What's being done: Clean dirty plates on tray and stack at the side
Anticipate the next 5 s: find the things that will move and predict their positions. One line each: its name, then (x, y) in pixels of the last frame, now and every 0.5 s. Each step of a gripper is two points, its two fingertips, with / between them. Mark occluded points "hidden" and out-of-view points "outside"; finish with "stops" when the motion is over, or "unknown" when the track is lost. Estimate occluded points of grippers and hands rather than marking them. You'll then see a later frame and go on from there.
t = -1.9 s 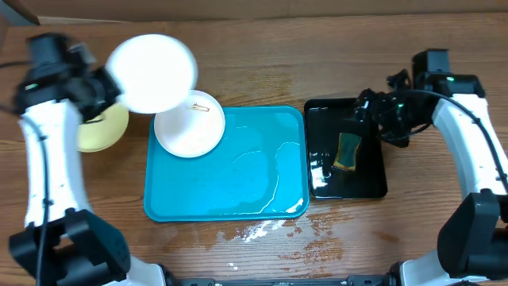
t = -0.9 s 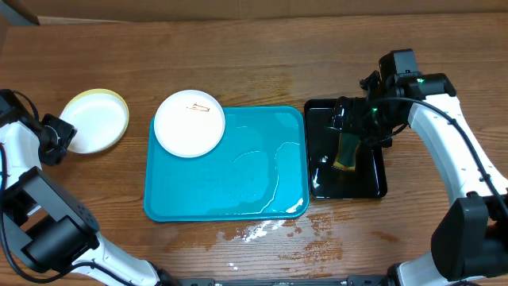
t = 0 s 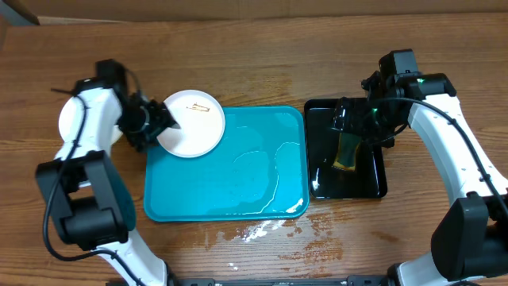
pale pink plate: (190, 123) (190, 123) (191, 122) (215, 132) (239, 142) (248, 145) stops
robot's left gripper: (160, 144)/(180, 128) (172, 153)/(190, 142) (170, 153)/(185, 144) (186, 150)/(186, 150) (207, 150)/(220, 150) (209, 157)/(227, 157) (210, 158)/(228, 157) (209, 159)/(230, 157) stops
robot's right gripper: (329, 127)/(363, 138) (330, 130)/(363, 142) (330, 129)/(363, 141) (329, 127)/(363, 138) (330, 127)/(364, 138) (331, 138)/(361, 145) (338, 138)/(352, 140) (334, 127)/(357, 131) (335, 137)/(352, 139) (328, 126)/(356, 131) (336, 155)/(350, 157)

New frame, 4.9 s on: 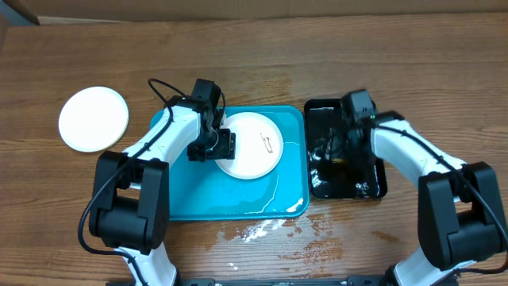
green and yellow sponge: (341, 149) (343, 149) (342, 150) (342, 149) (342, 149) (341, 149) (342, 151) (342, 150) (343, 146) (343, 140) (343, 135)
robot's left gripper: (208, 157)/(232, 156) (208, 157)/(232, 156) (208, 157)/(232, 156) (207, 158)/(232, 156) (209, 154)/(232, 152) (210, 153)/(232, 151) (210, 152)/(232, 151) (210, 151)/(233, 149) (214, 149)/(227, 148) (221, 148)/(221, 148) (220, 150)/(220, 150)
robot's right gripper: (332, 154)/(355, 158) (328, 144)/(356, 148) (330, 145)/(353, 149) (328, 138)/(355, 143) (332, 135)/(348, 137) (326, 125)/(355, 130) (336, 154)/(350, 157) (327, 134)/(356, 139) (337, 148)/(344, 149) (342, 135)/(343, 135) (343, 132)/(344, 133)

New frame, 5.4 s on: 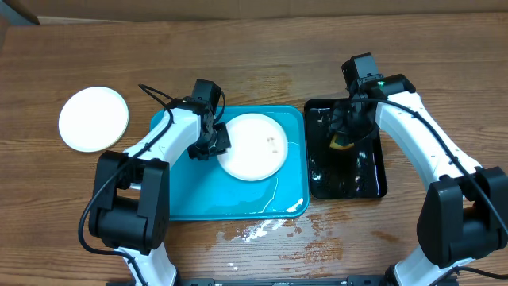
green and yellow sponge: (342, 135) (342, 137) (328, 136) (293, 136) (270, 145) (267, 148) (266, 148) (266, 150) (268, 151) (268, 146) (264, 135)
robot's right gripper: (342, 131)/(343, 131) (342, 136)/(343, 136) (333, 137)/(334, 137) (286, 137)/(286, 137) (266, 135)/(267, 135) (270, 141)/(276, 141) (264, 145)/(287, 145) (263, 150)/(281, 148) (272, 151)/(273, 151) (272, 150)/(273, 150) (269, 140)/(269, 140)

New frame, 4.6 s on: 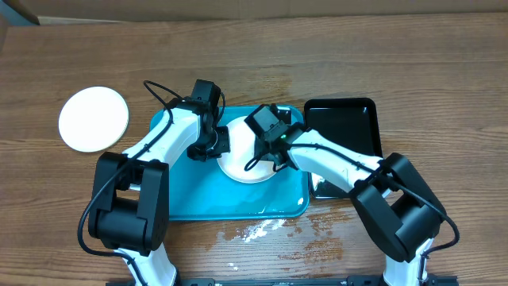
green and yellow sponge: (268, 145) (264, 133) (261, 130) (262, 122) (263, 126) (256, 138) (251, 137) (295, 113) (325, 142) (338, 155) (338, 155)
robot's right gripper: (272, 148)/(273, 148) (268, 138)/(268, 138) (263, 135)/(263, 135) (266, 121)/(266, 121) (266, 135)/(267, 135) (264, 143)/(264, 143) (247, 142)/(247, 141) (310, 121)/(311, 121) (332, 151)/(344, 152) (330, 144)/(353, 146) (328, 156)/(358, 158)

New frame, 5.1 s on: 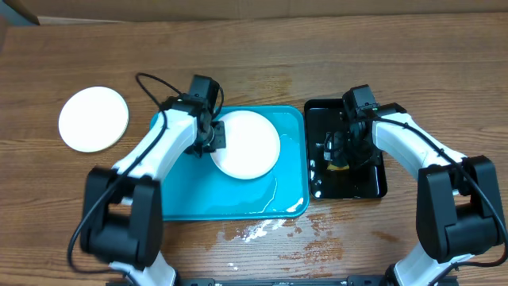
pale pink plate: (245, 145) (237, 128) (259, 87) (309, 90) (330, 72) (344, 62) (341, 57) (338, 67) (297, 79) (224, 66) (164, 77)
robot's left gripper: (210, 145)/(210, 145) (201, 127)/(201, 127) (223, 86)/(223, 86) (274, 82)/(274, 82) (290, 53)/(290, 53) (310, 50)/(310, 50) (316, 46)/(316, 46) (311, 53)/(312, 53) (262, 71)/(262, 71) (188, 78)/(188, 78) (134, 90)/(134, 90)
robot's right gripper: (328, 157)/(359, 159) (330, 141)/(366, 147) (362, 120)/(394, 138) (378, 111)/(408, 131) (379, 106)/(408, 125) stops

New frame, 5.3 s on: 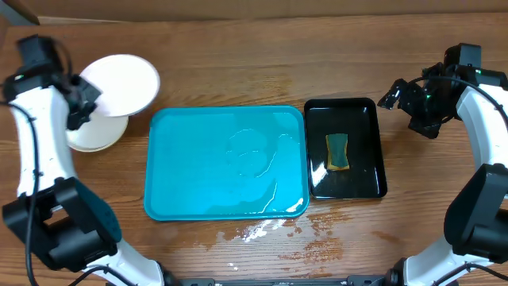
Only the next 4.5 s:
pale pink plate: (119, 85) (80, 110) (69, 147) (67, 180) (66, 187) (67, 197) (74, 203) (69, 141) (84, 112) (92, 108)
robot's left gripper: (88, 110)/(88, 110) (47, 140)/(47, 140) (46, 157)/(62, 126) (68, 144)/(78, 127) (86, 171)/(92, 161) (99, 178)/(100, 175) (96, 176)/(96, 175) (97, 108)/(97, 108) (120, 83)/(120, 83) (119, 94)/(119, 94)

